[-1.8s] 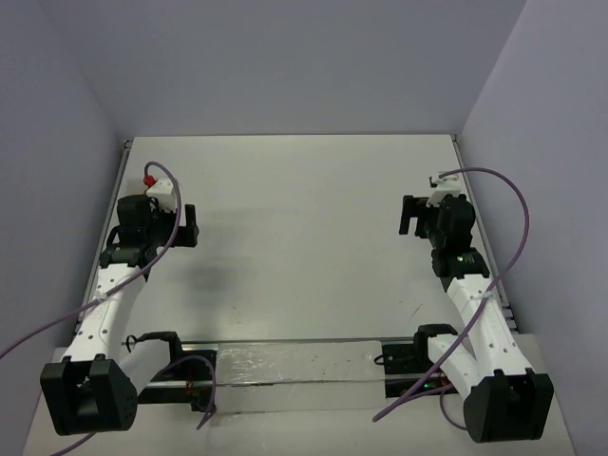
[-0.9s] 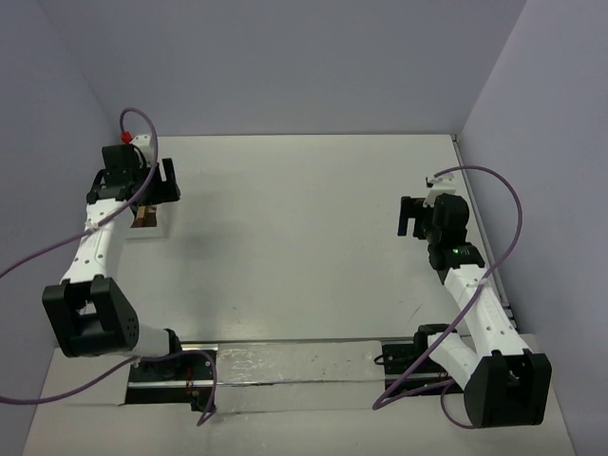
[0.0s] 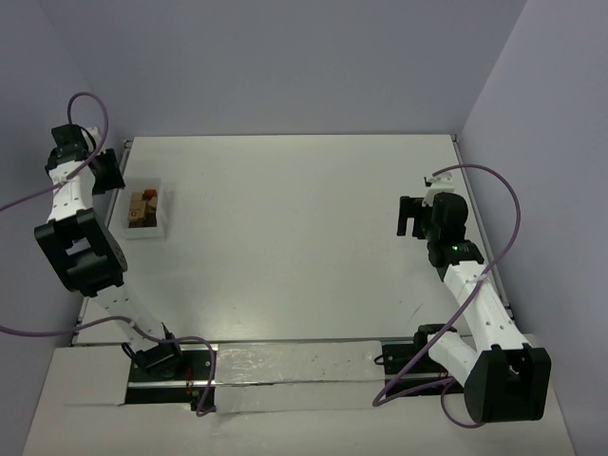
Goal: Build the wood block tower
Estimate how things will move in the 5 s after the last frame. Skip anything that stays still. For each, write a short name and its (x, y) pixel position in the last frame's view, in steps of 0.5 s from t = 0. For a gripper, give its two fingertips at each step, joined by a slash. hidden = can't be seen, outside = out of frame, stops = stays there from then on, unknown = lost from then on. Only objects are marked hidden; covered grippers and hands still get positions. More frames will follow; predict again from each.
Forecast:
translucent white plastic bin: (144, 208) (144, 208) (145, 207) (155, 206) (200, 210) (228, 218) (240, 221) (250, 224) stops
light wood cube: (153, 203) (153, 203) (154, 200) (165, 196) (208, 196) hidden hidden hidden hidden hidden hidden
light wood cube: (137, 198) (137, 198) (136, 197) (145, 196) (187, 198) hidden hidden hidden hidden hidden hidden
red-orange wood cube: (150, 194) (150, 194) (148, 193) (156, 192) (198, 194) hidden hidden hidden hidden hidden hidden
long light wood block: (142, 210) (142, 210) (143, 208) (154, 207) (198, 211) (218, 221) hidden hidden hidden hidden hidden
long dark wood block: (151, 217) (151, 217) (154, 215) (167, 215) (206, 222) (225, 227) hidden hidden hidden hidden hidden
light wood cube with dark marking: (137, 215) (137, 215) (136, 213) (145, 211) (181, 211) hidden hidden hidden hidden hidden hidden
dark brown wood cube: (136, 223) (136, 223) (138, 222) (149, 222) (188, 224) (208, 228) hidden hidden hidden hidden hidden
light wood cube: (136, 206) (136, 206) (135, 205) (145, 203) (184, 203) hidden hidden hidden hidden hidden hidden
reddish-brown wood cube: (144, 222) (144, 222) (147, 221) (159, 220) (197, 226) (217, 232) hidden hidden hidden hidden hidden
robot's left gripper: (106, 191)/(124, 186) (112, 199)/(127, 196) (127, 205)/(129, 204) (130, 202)/(131, 201) (178, 198)/(179, 198) (208, 200)/(209, 200) (235, 208)/(235, 209) (246, 215)/(247, 216) (244, 218)/(245, 219) (255, 220)/(256, 221) (250, 218)/(250, 219)

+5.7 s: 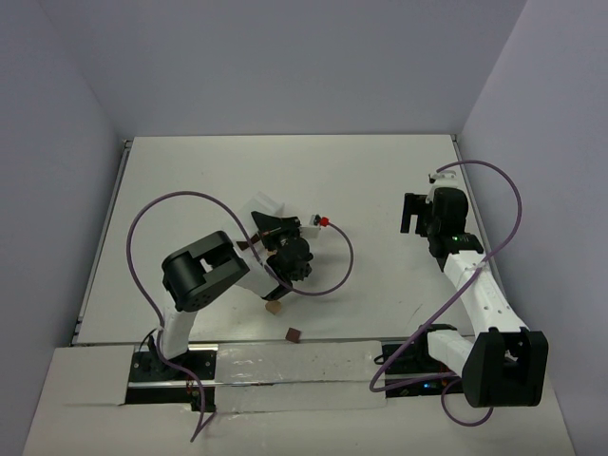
translucent white plastic bin: (255, 223) (257, 226) (248, 220) (230, 207) (198, 199) (162, 193) (141, 203) (136, 207) stops
long dark wood block: (255, 239) (261, 247) hidden (272, 274) stops
dark brown wood cube: (242, 245) (250, 250) (261, 294) stops
robot's left gripper: (254, 212)/(254, 213) (256, 214)/(257, 214) (250, 207)/(250, 207) (225, 190)/(225, 191) (237, 196)/(238, 197) (159, 193)/(160, 194) (115, 192)/(117, 192) (120, 202)/(122, 202) (121, 207)/(129, 206) (96, 176)/(125, 172) (165, 153)/(198, 166)
robot's right gripper: (408, 218)/(441, 220) (408, 218)/(441, 220) (408, 219)/(442, 221) (408, 219)/(441, 221) (407, 220)/(440, 222) (405, 222)/(437, 224) (404, 223)/(436, 224) (403, 224)/(435, 226) (403, 224)/(435, 226) (403, 222)/(435, 223) (395, 219)/(427, 219)

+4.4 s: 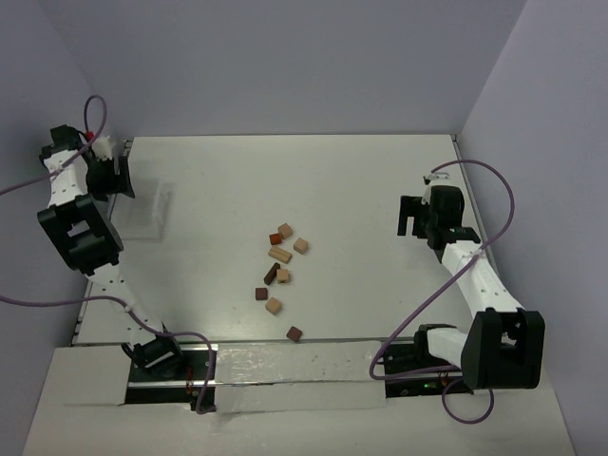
light wood cube: (301, 246) (301, 246) (301, 246) (301, 246) (301, 246) (301, 246) (301, 246) hidden (306, 245) (331, 230) (341, 226)
robot's left gripper: (109, 199)/(134, 195) (111, 124)/(150, 134) (244, 218)/(260, 228) (260, 228)/(275, 239) (274, 210)/(284, 217) (240, 191)/(254, 194) (226, 199)/(241, 201) (228, 199)/(243, 201) (236, 196)/(250, 199) (274, 205)/(290, 213) (281, 218)/(295, 229)
robot's right gripper: (403, 224)/(435, 225) (397, 219)/(429, 219) (395, 219)/(426, 218) (395, 220)/(427, 219) (391, 222)/(421, 220) (335, 227)/(358, 217) (294, 248)/(314, 232) (293, 250)/(308, 238) (302, 246)/(310, 241) (332, 224)/(342, 222) (336, 226)/(346, 225)

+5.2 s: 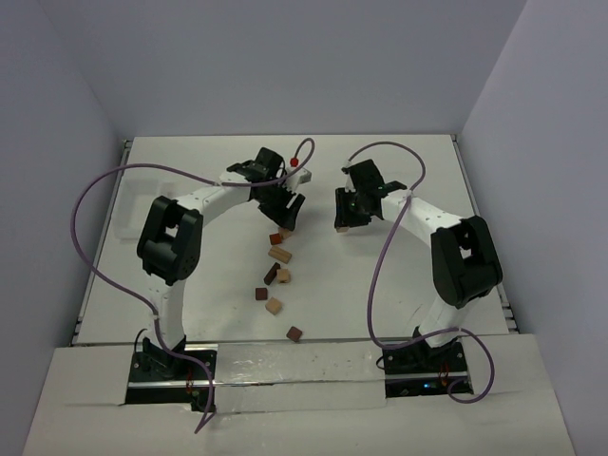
light wood cube: (342, 227) (349, 223) (351, 223) (353, 222) (353, 219) (354, 219) (354, 219) (354, 219) (354, 220) (353, 221) hidden
light wood cube: (285, 231) (285, 231) hidden (275, 254) (282, 256) (291, 251) (294, 252) stops
red-orange wood cube: (275, 238) (275, 238) (271, 240) hidden (259, 246) (258, 246) (263, 243) (268, 240) (265, 243) stops
long light wood block: (279, 255) (279, 255) (278, 256) (275, 261) (275, 268) stops
robot's left gripper: (281, 219)/(294, 229) (284, 226)/(291, 233) (288, 235)/(293, 242) (277, 244)/(282, 252) (285, 248)/(288, 256) (294, 245)/(296, 253) (297, 247)/(299, 256) (298, 248)/(301, 259) (302, 232)/(308, 255) (244, 168)/(262, 187) (226, 180)/(244, 192)
robot's right gripper: (336, 226)/(346, 225) (343, 222)/(353, 222) (348, 221)/(358, 222) (348, 220)/(359, 221) (347, 217)/(357, 218) (349, 216)/(359, 217) (349, 216)/(359, 218) (349, 217)/(359, 218) (348, 218)/(357, 218) (347, 225)/(351, 216) (328, 246)/(325, 236)

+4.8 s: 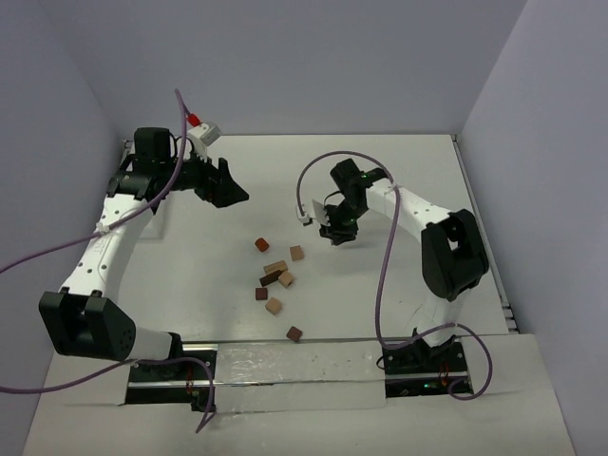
robot's left gripper: (231, 182)/(248, 195) (212, 174)/(230, 185) stops
robot's right gripper: (335, 244)/(333, 234) (314, 248)/(310, 239) (307, 253)/(304, 244) (306, 256)/(304, 246) (306, 256)/(304, 246) (307, 262)/(303, 247) (307, 263)/(303, 248) (303, 261)/(299, 245) (300, 263)/(294, 243) (300, 259)/(296, 247) (302, 259)/(298, 247)

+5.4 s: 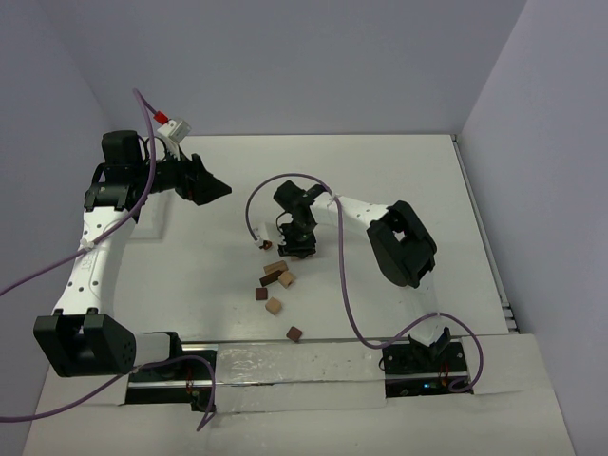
light wood cube: (307, 253) (307, 253) (305, 248) (305, 247) (305, 246) (305, 245) (303, 242) stops
light wood cube: (295, 254) (295, 254) (294, 248) (294, 247) (294, 246) (293, 245) (292, 242) (290, 236) stops
robot's right gripper: (302, 258)/(299, 248) (302, 258)/(300, 248) (299, 250)/(298, 240) (301, 251)/(300, 241) (302, 250)/(300, 240) (301, 249)/(299, 239) (299, 247)/(298, 237) (297, 241)/(297, 231) stops

